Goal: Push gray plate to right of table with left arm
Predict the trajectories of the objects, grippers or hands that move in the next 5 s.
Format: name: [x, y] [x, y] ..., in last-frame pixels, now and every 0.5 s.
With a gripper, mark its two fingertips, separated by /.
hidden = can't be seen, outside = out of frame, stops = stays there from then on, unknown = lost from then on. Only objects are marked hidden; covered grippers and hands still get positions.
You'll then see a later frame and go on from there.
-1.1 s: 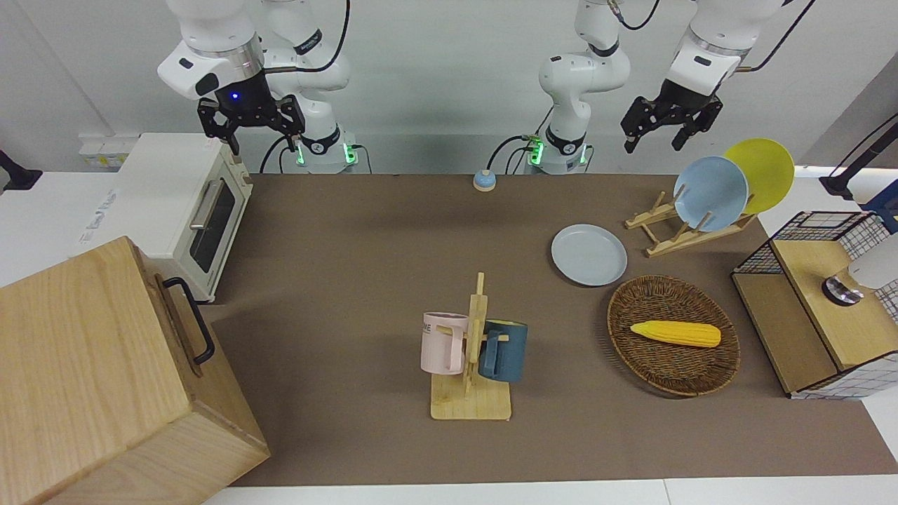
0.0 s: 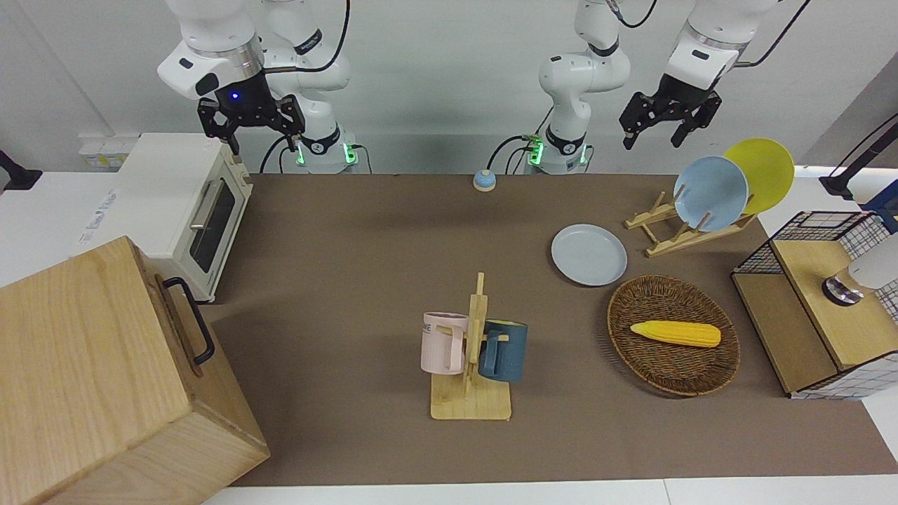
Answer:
gray plate: [588, 254] [588, 254] [588, 254] [588, 254] [588, 254] [587, 254] [586, 256] [582, 263] [529, 254] [474, 244] [442, 244]
right gripper: [627, 149]/[675, 146] [627, 181]/[669, 177] [627, 213]/[663, 208] [626, 244]/[657, 239] [614, 260]/[641, 258] [615, 259]/[628, 260] [618, 258]/[622, 260] [613, 258]/[618, 260] [556, 246]/[560, 248] [496, 234]/[502, 237] [467, 233]/[473, 236]

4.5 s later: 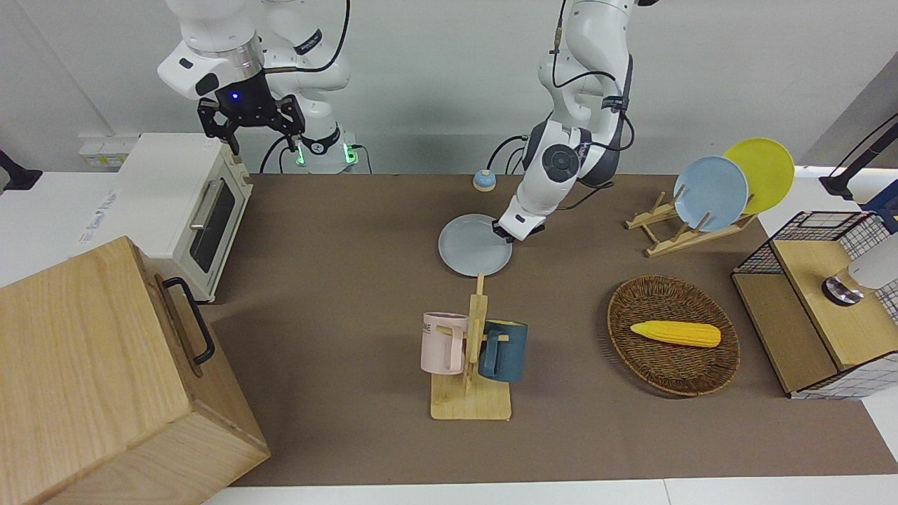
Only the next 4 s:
gray plate: [476, 244] [445, 244] [413, 243] [384, 243] [381, 243] stops
right gripper: [498, 234]/[504, 237] [469, 233]/[475, 236] [440, 231]/[446, 235] [413, 230]/[421, 235] [420, 236]/[440, 239] [428, 241]/[459, 244] [460, 242]/[499, 245] [524, 227]/[567, 231] [578, 194]/[626, 195]

